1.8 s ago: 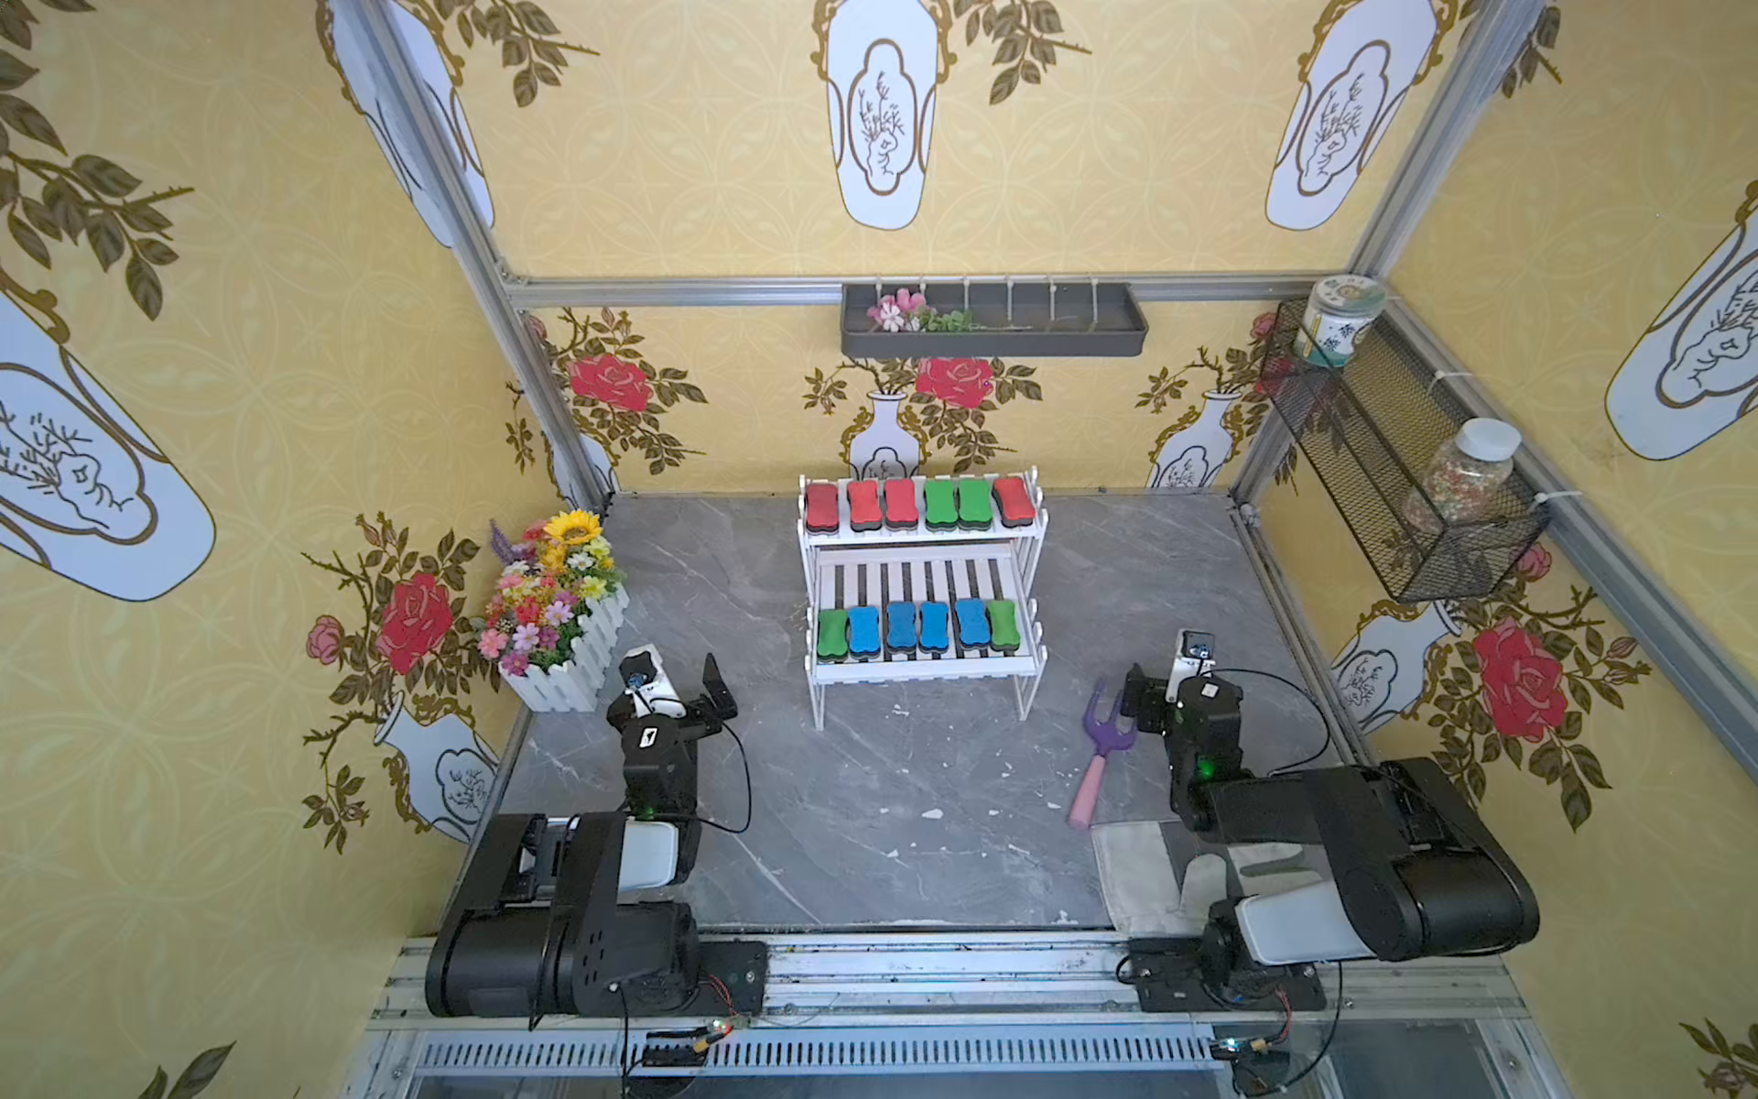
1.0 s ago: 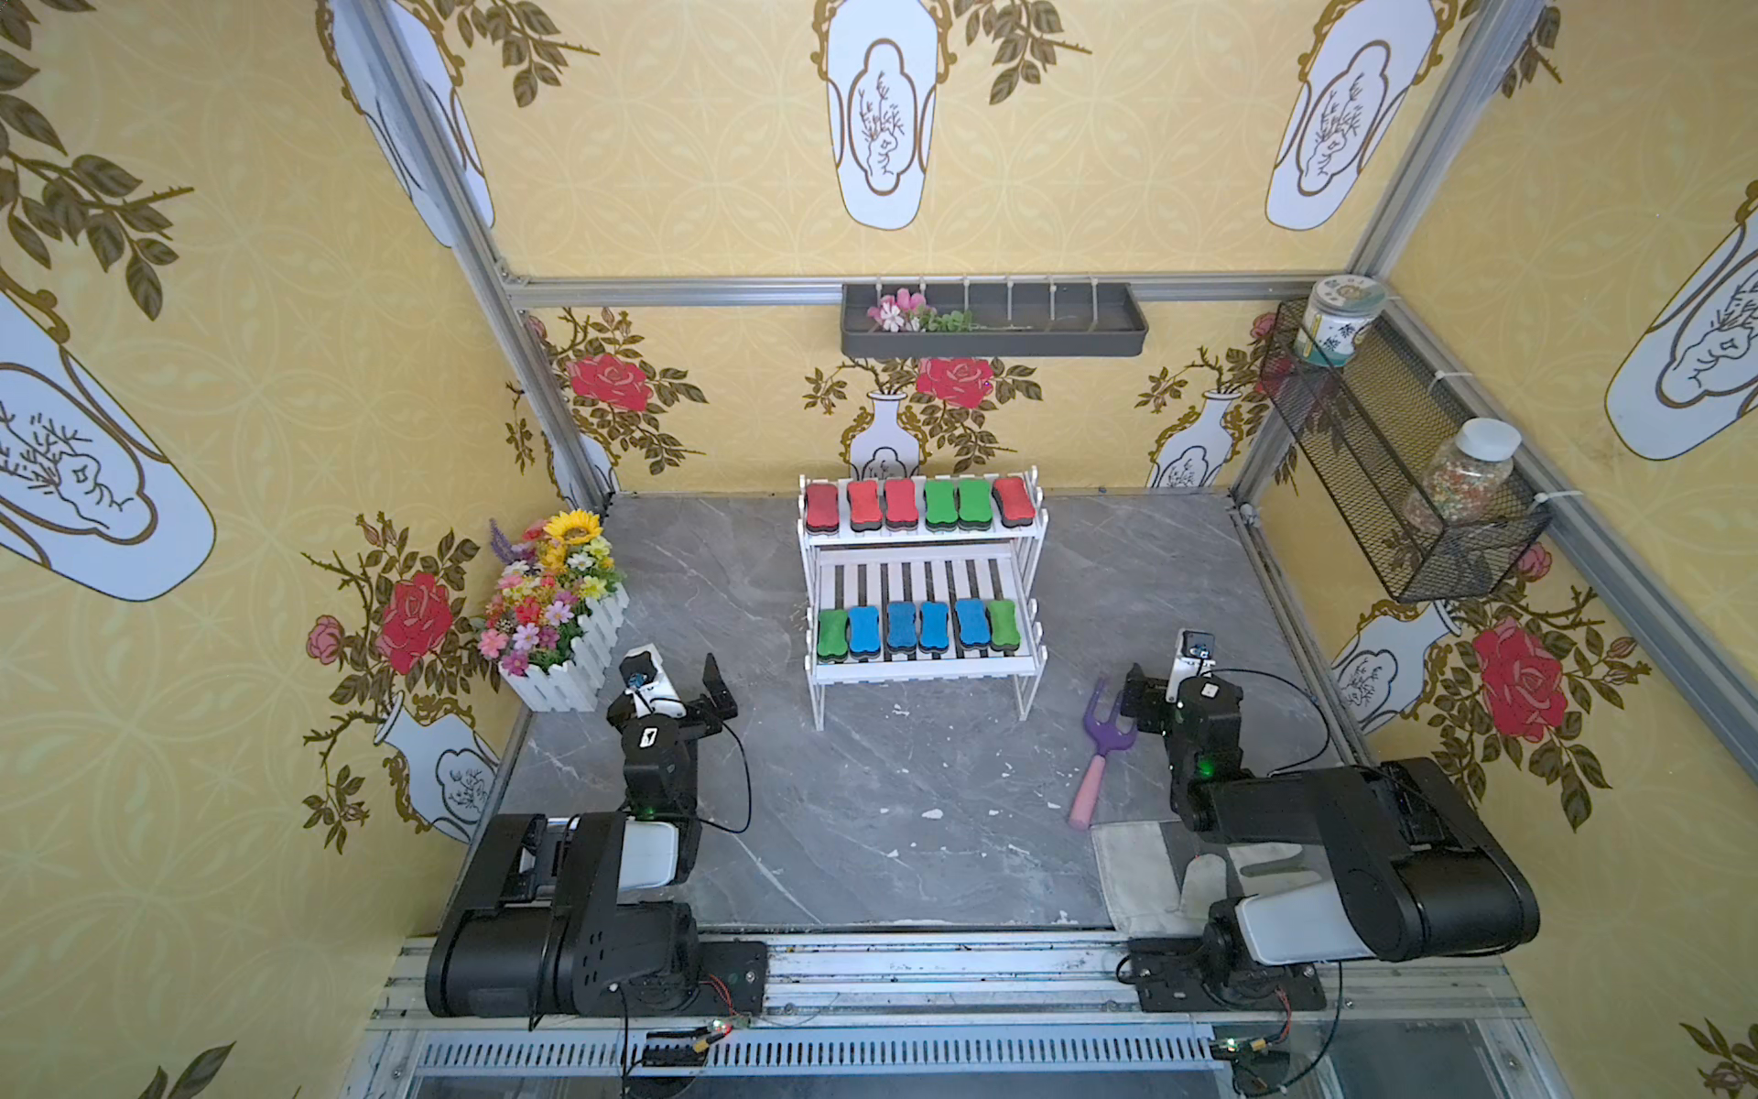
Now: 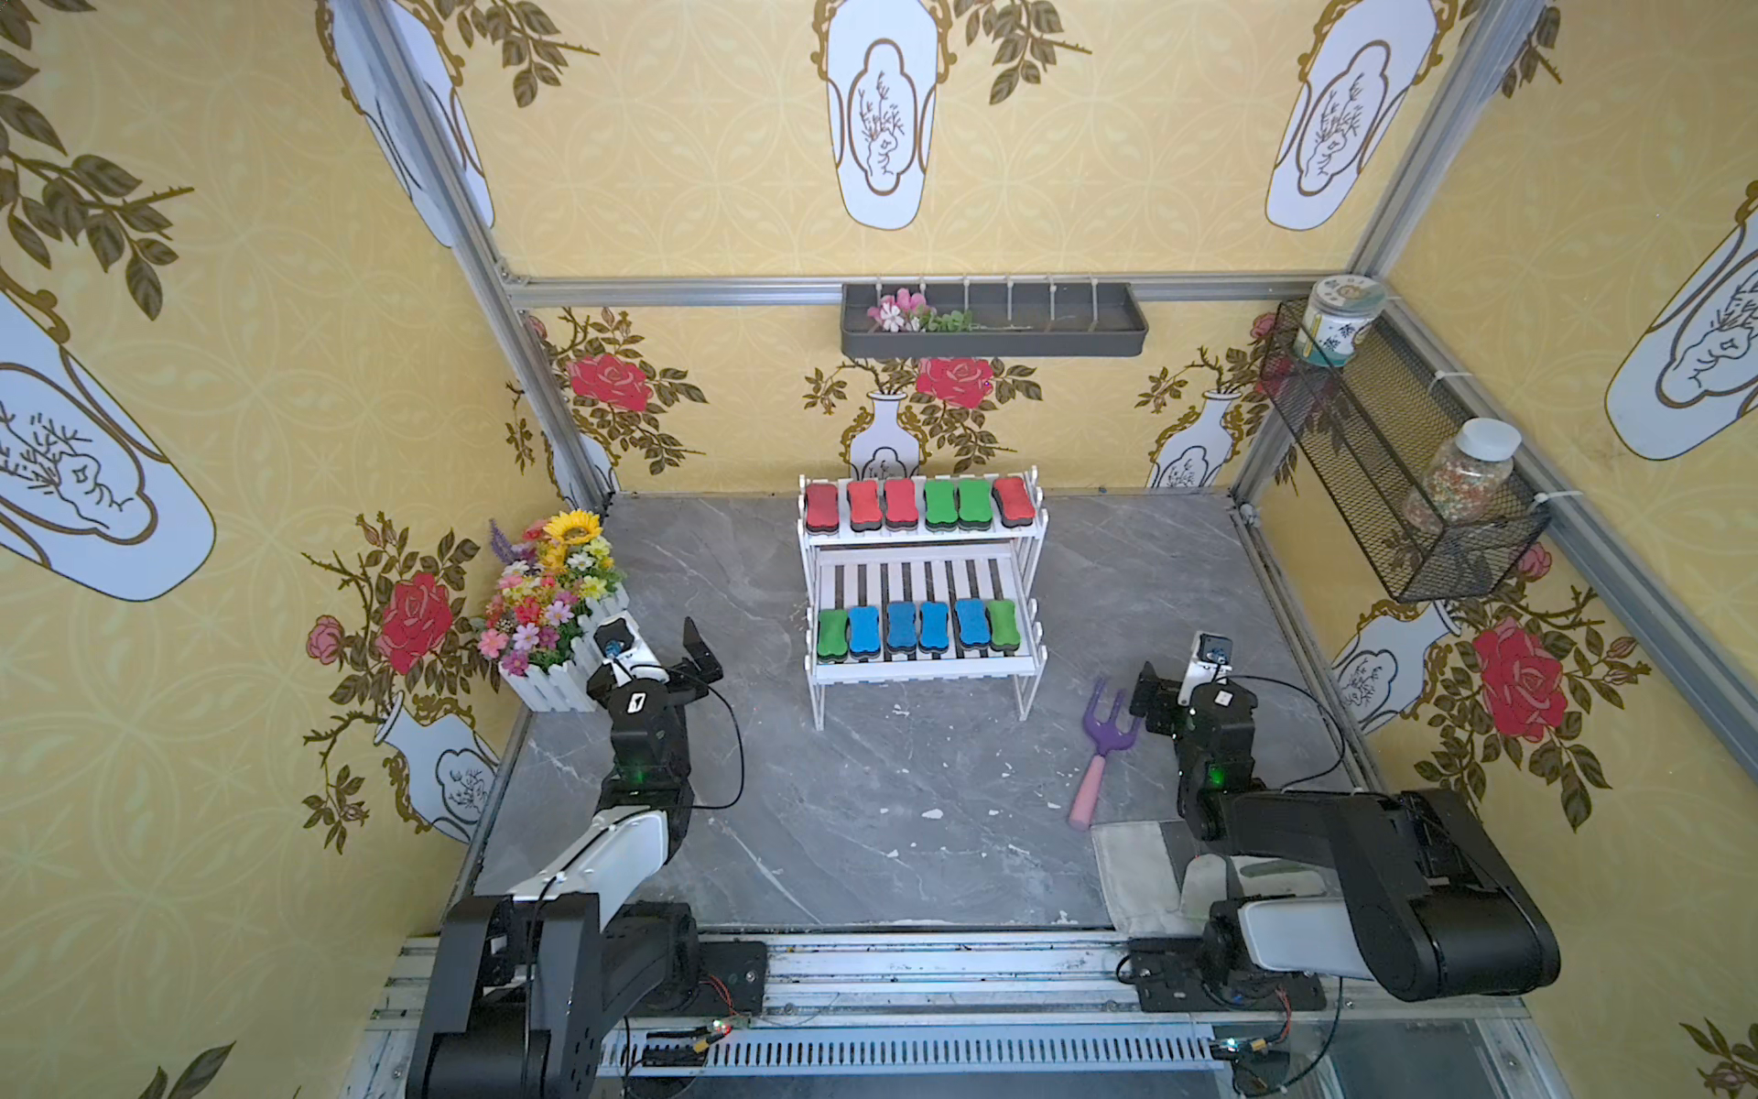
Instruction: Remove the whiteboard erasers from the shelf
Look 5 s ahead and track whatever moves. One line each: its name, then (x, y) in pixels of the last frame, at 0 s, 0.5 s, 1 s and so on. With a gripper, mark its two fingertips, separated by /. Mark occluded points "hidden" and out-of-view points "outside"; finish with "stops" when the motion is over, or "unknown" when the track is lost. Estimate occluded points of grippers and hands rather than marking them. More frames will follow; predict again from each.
robot's left gripper: (618, 647)/(688, 620) (598, 583)/(652, 534) (644, 592)/(680, 539) (734, 625)/(769, 582) (746, 637)/(784, 596) (755, 639)/(794, 600) (758, 641)/(797, 602) stops
robot's right gripper: (1146, 665)/(1216, 677) (1194, 611)/(1264, 644) (1159, 603)/(1224, 636) (1020, 631)/(1073, 632) (1001, 522)/(1053, 526) (1000, 485)/(1047, 489) (998, 490)/(1042, 493) stops

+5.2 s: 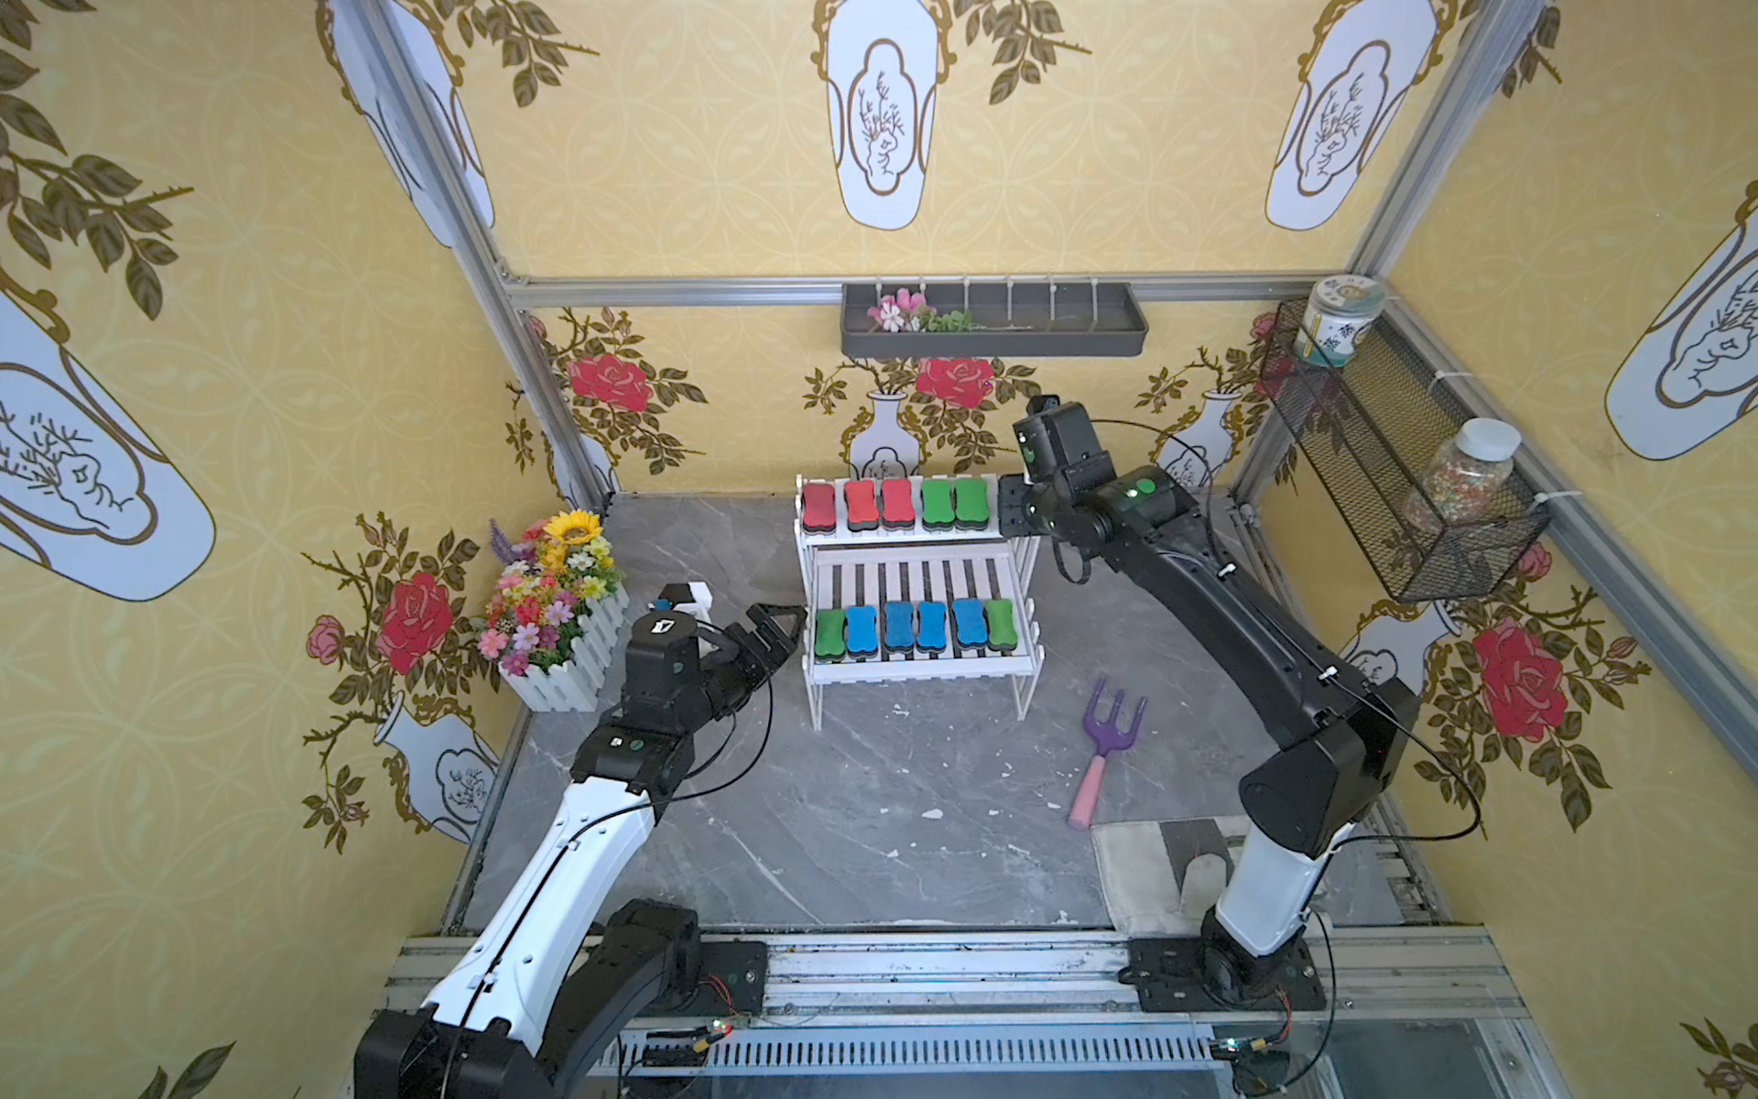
red eraser: hidden hidden (1019, 541) (997, 716) hidden (989, 783) hidden hidden hidden hidden hidden
robot's left gripper: (766, 652)/(804, 611) (767, 652)/(804, 612) (765, 646)/(802, 606) (780, 672)/(819, 637) (781, 683)/(821, 648) (780, 684)/(821, 649) (726, 667)/(770, 626) (710, 673)/(755, 629) (712, 675)/(756, 631) (733, 685)/(777, 643) (778, 651)/(824, 624)
robot's right gripper: (1004, 498)/(1036, 496) (1005, 488)/(1033, 486) (1011, 554)/(1039, 551) (987, 777)/(1013, 767) (994, 795)/(1019, 792) (970, 782)/(995, 779) (846, 793)/(868, 787) (824, 805)/(845, 800) (807, 800)/(858, 791) (815, 770)/(870, 754) (883, 642)/(942, 631)

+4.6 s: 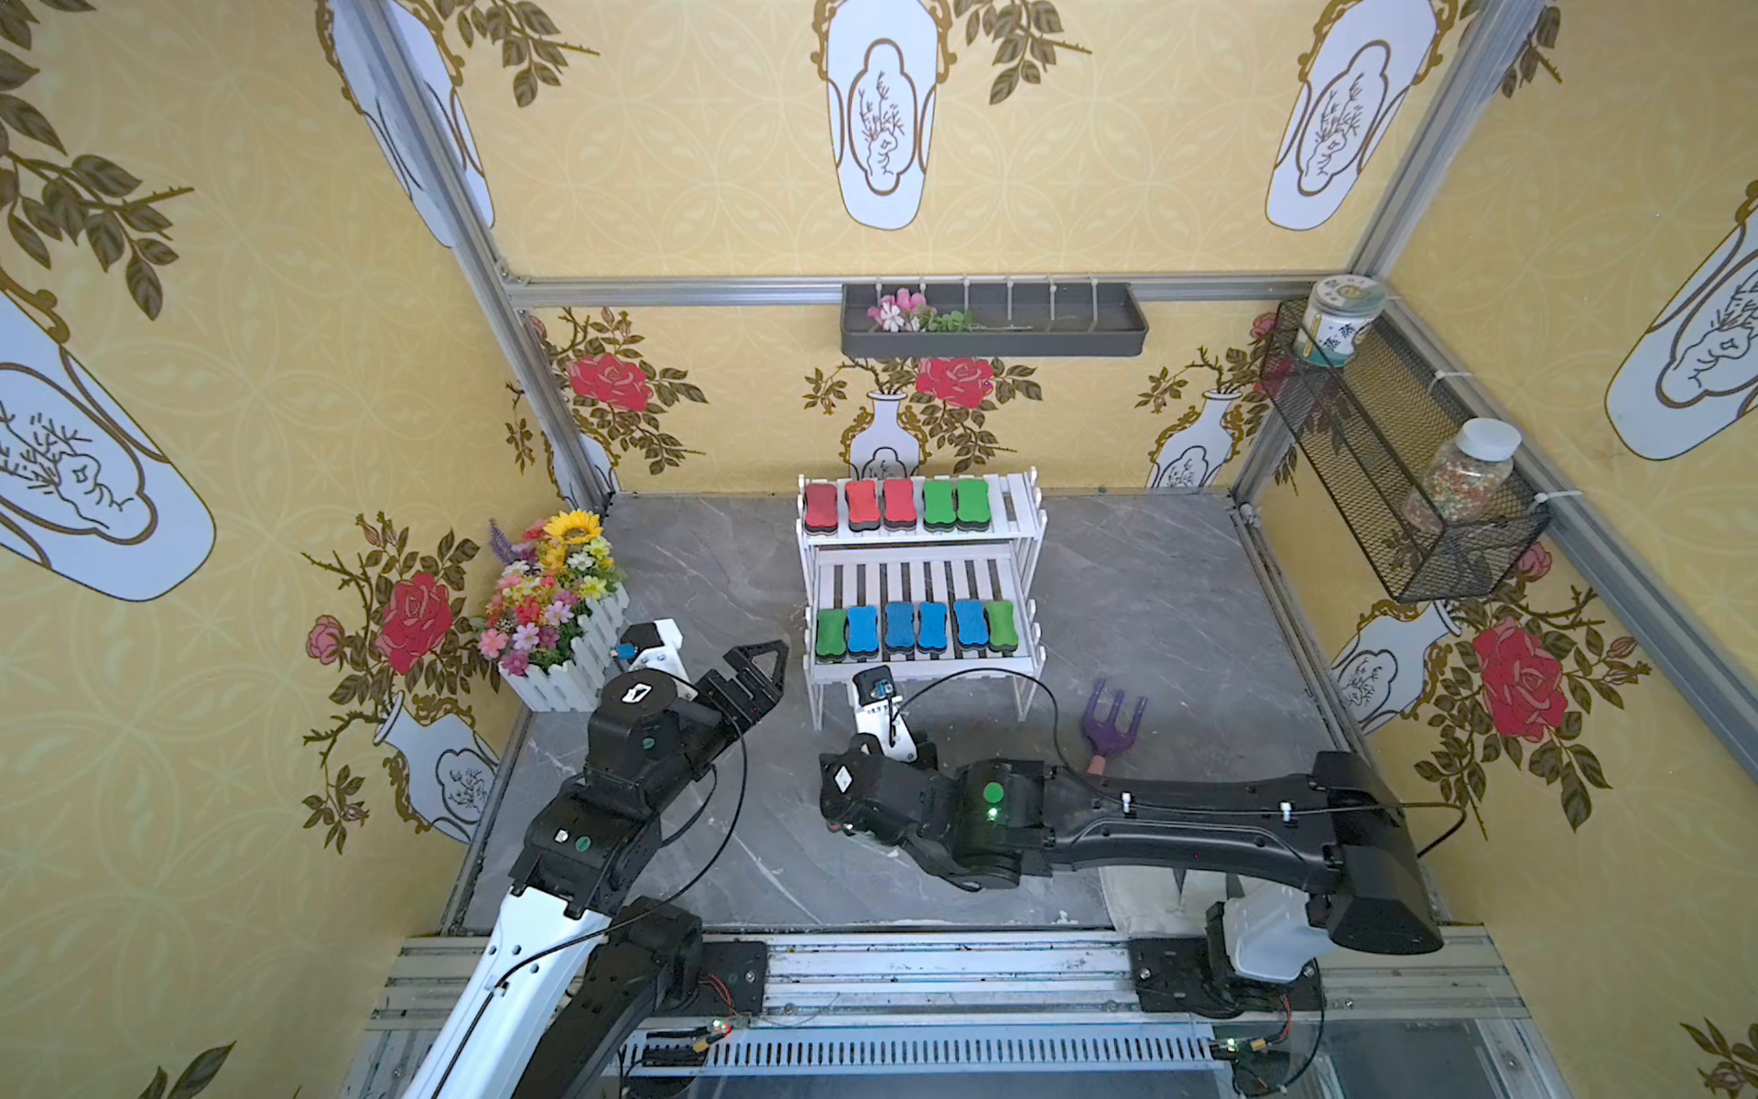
robot's left gripper: (742, 686)/(786, 646) (790, 641)/(838, 618) (827, 586)/(881, 569) (834, 624)/(891, 608) stops
robot's right gripper: (823, 757)/(879, 739) (896, 614)/(955, 604) (975, 510)/(1025, 510) (961, 490)/(1007, 489) (957, 489)/(1002, 488) (959, 498)/(1002, 497) (957, 500)/(1004, 499) (965, 493)/(1013, 492) (961, 495)/(1011, 493) (966, 500)/(1002, 499) (977, 485)/(1009, 485)

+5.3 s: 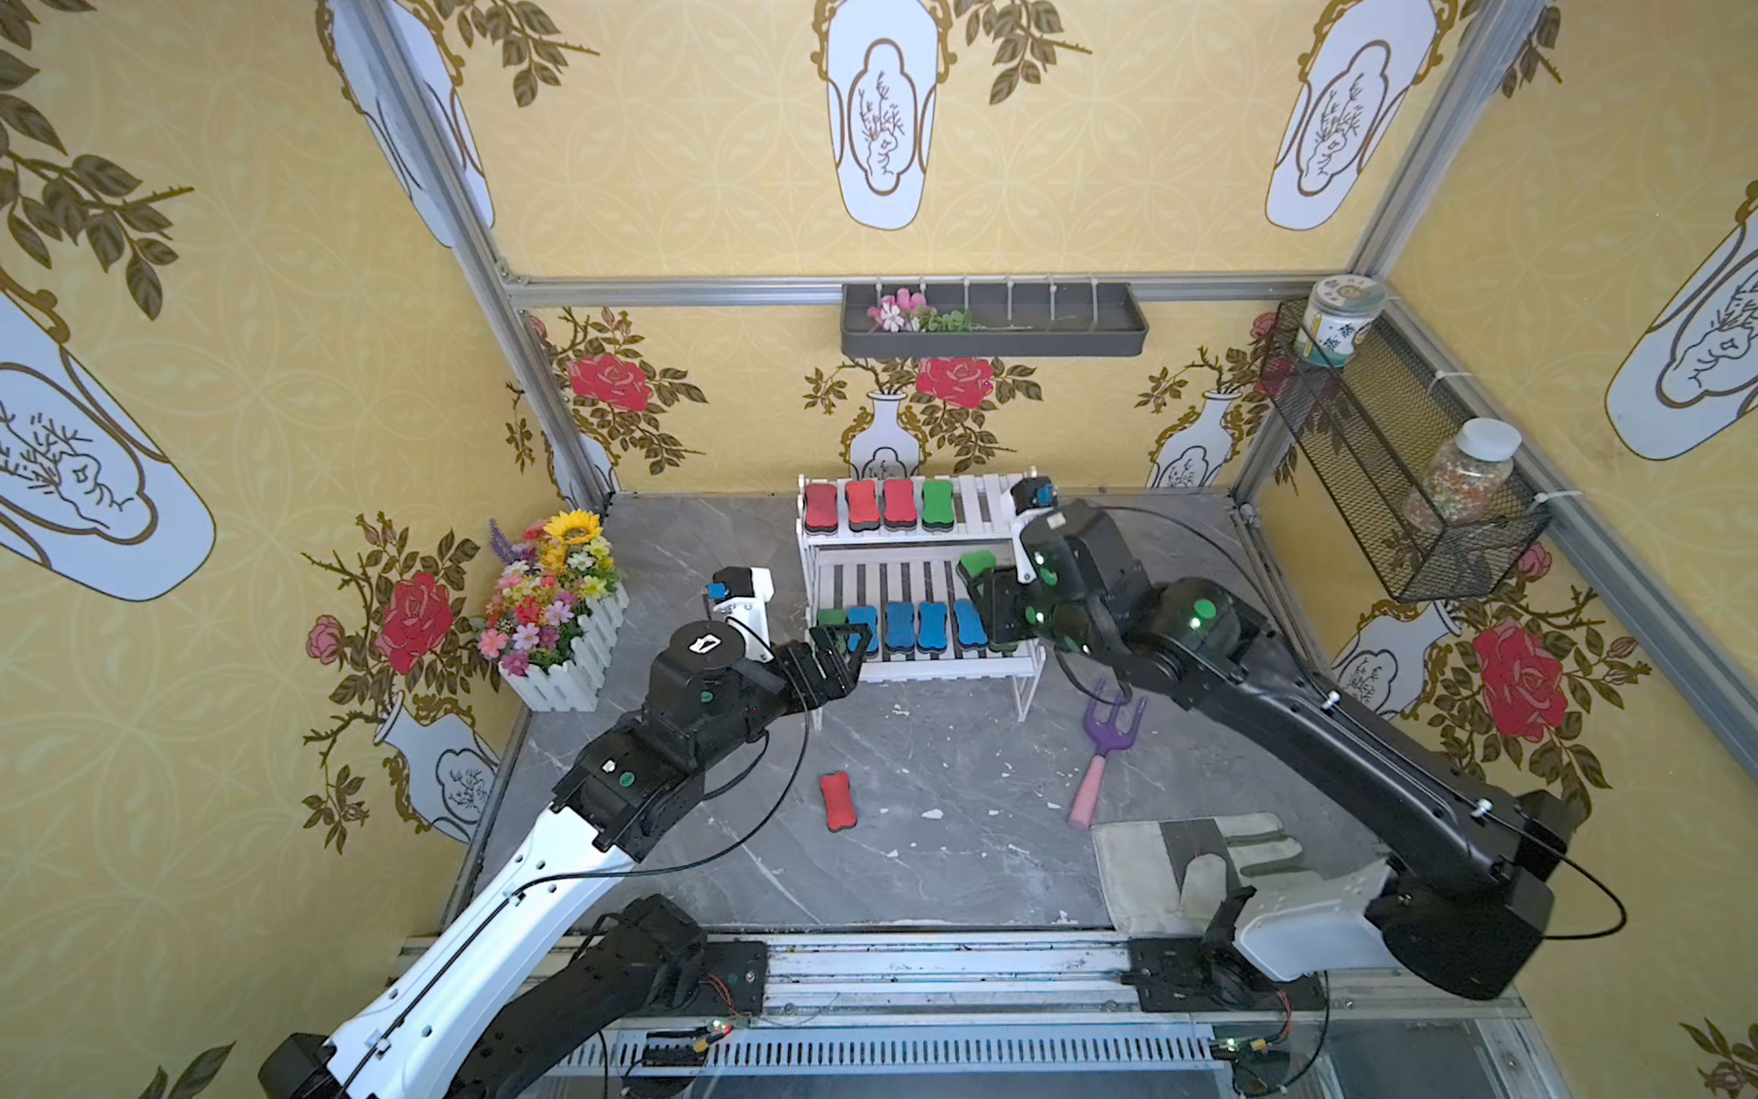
green eraser: (981, 574) hidden hidden hidden hidden (876, 791) stops
robot's left gripper: (809, 647)/(867, 630) (763, 653)/(822, 632) (741, 668)/(802, 644) (741, 665)/(801, 641) (740, 669)/(800, 645) (757, 664)/(817, 641) (873, 542)/(940, 532) (925, 478)/(984, 475) (918, 491)/(971, 490) stops
robot's right gripper: (970, 589)/(1001, 584) (930, 801)/(959, 790) (867, 803)/(894, 796) (866, 800)/(893, 793) (860, 798)/(894, 790) (867, 790)/(911, 782) (950, 791)/(994, 787) (994, 798)/(1038, 797) (1008, 801)/(1052, 801) stops

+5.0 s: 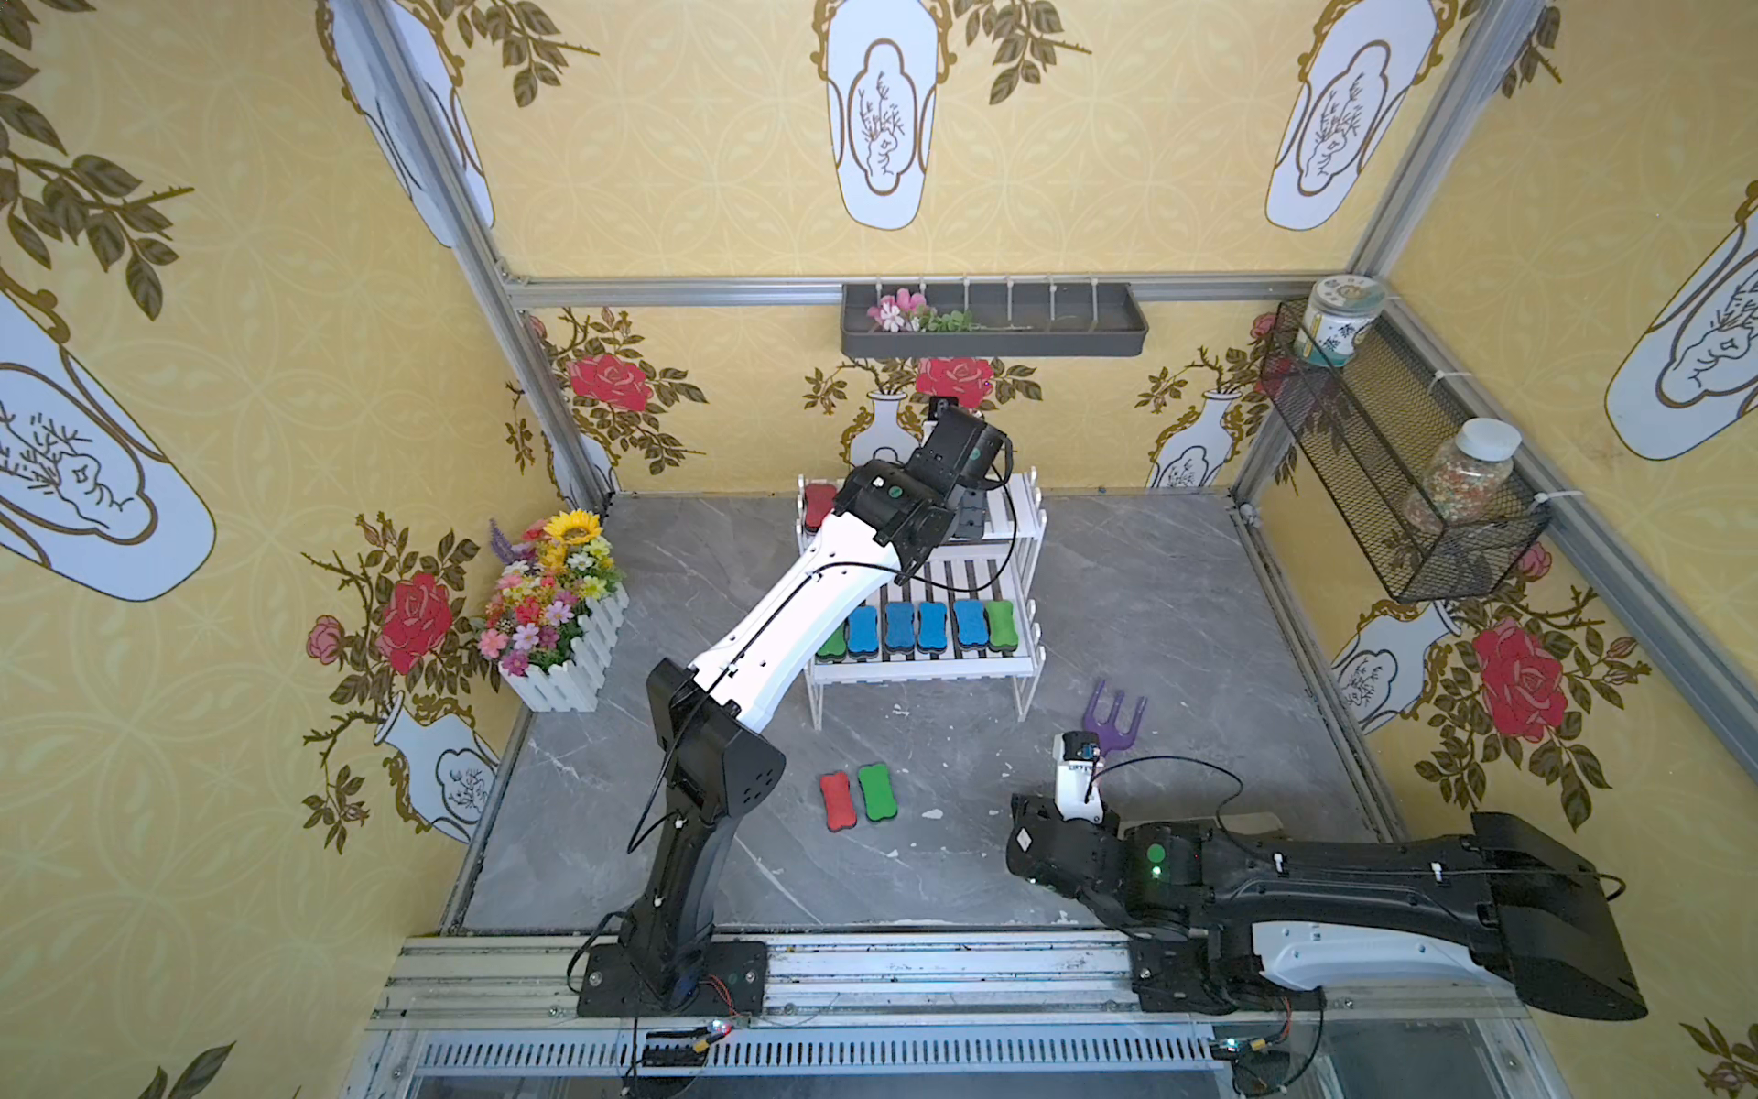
green eraser: hidden hidden hidden hidden (882, 681) hidden hidden hidden hidden (920, 778) (920, 778)
robot's left gripper: (919, 496)/(966, 499) (922, 499)/(962, 503) (924, 486)/(957, 489) (916, 527)/(949, 528) (863, 705)/(893, 703) (904, 777)/(931, 774) (921, 777)/(944, 771) (905, 781)/(935, 771) (899, 780)/(939, 769) (884, 768)/(944, 752) (850, 745)/(918, 730)
robot's right gripper: (1013, 800)/(1057, 802) (1016, 800)/(1060, 803) (1015, 797)/(1059, 800) (1019, 789)/(1063, 794) (1021, 786)/(1066, 792) (1037, 775)/(1081, 785) (1058, 772)/(1103, 783) (1057, 771)/(1103, 783) (1068, 765)/(1116, 779) (1031, 749)/(1081, 755) (975, 774)/(1011, 771)

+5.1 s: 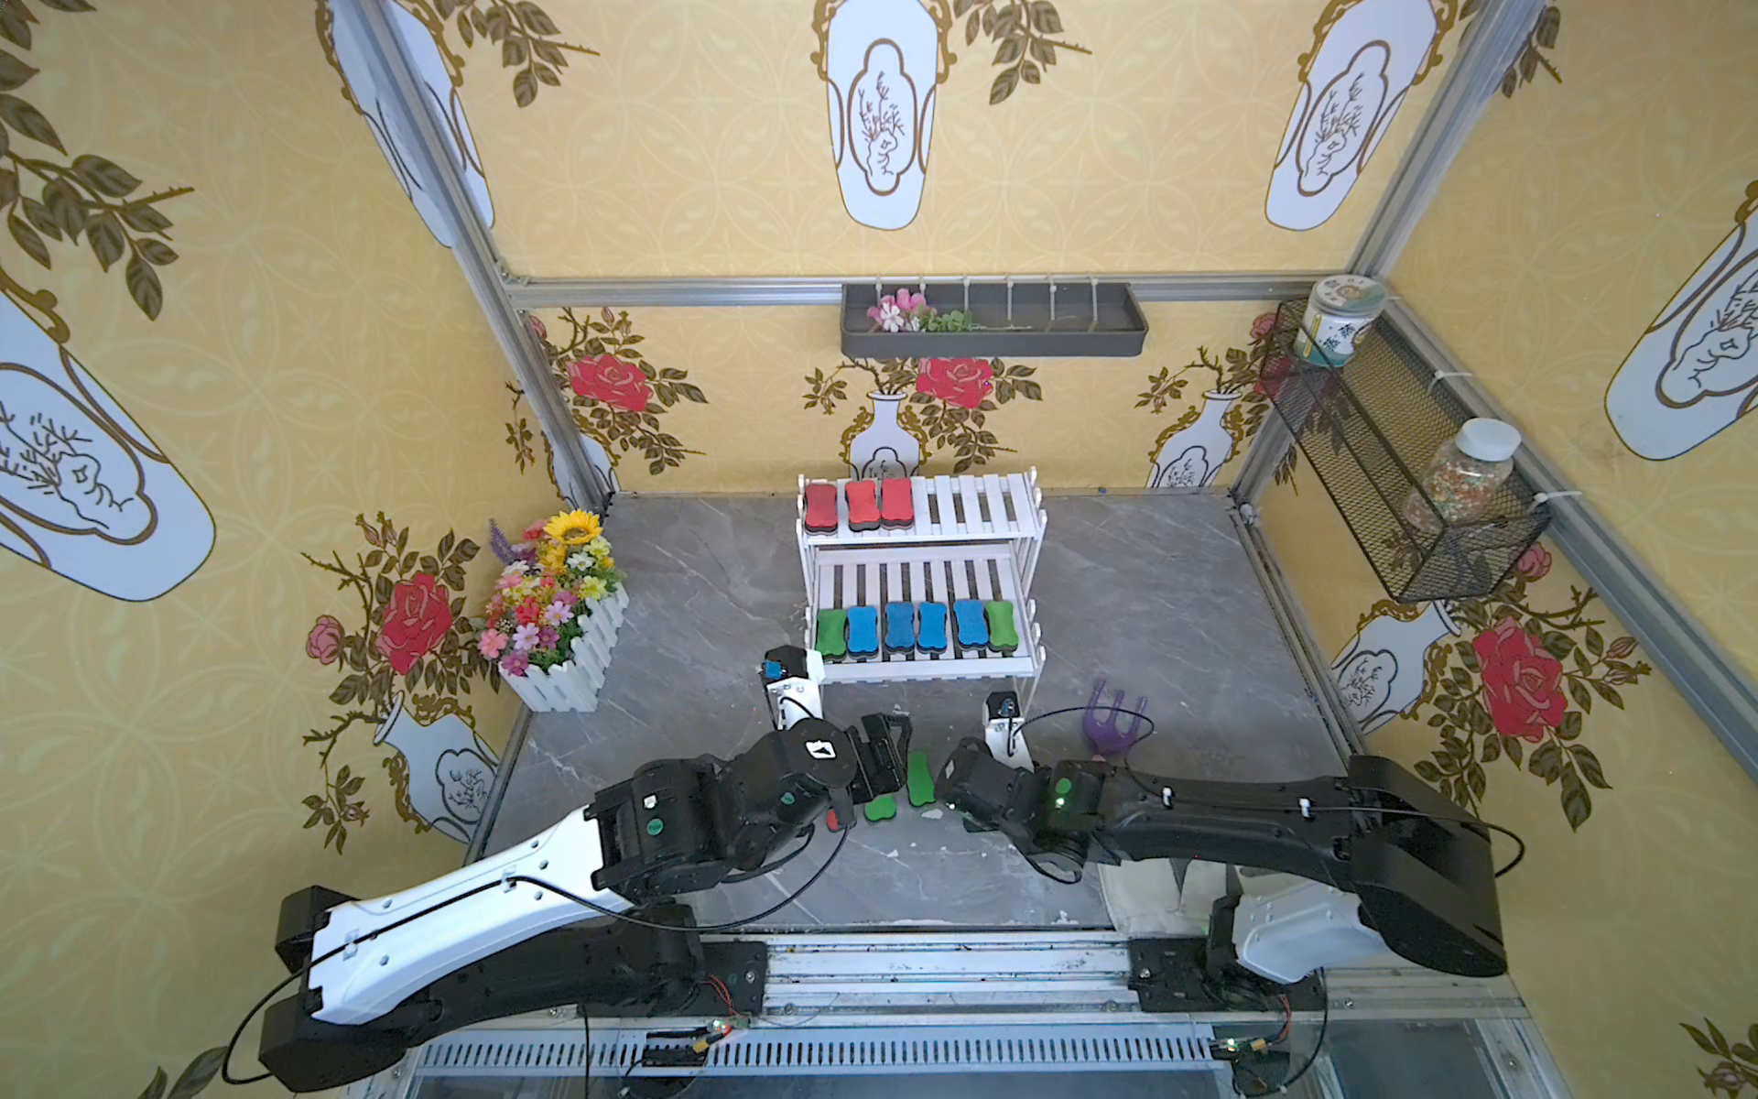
robot's left gripper: (841, 739)/(909, 725) (810, 735)/(878, 720) (807, 740)/(875, 726) (800, 743)/(871, 728) (809, 761)/(882, 750) (818, 775)/(887, 764) stops
robot's right gripper: (969, 777)/(1003, 775) (940, 777)/(971, 774) (916, 783)/(948, 778) (904, 768)/(948, 760) (910, 621)/(961, 615) (892, 503)/(949, 499) (881, 491)/(935, 487) stops

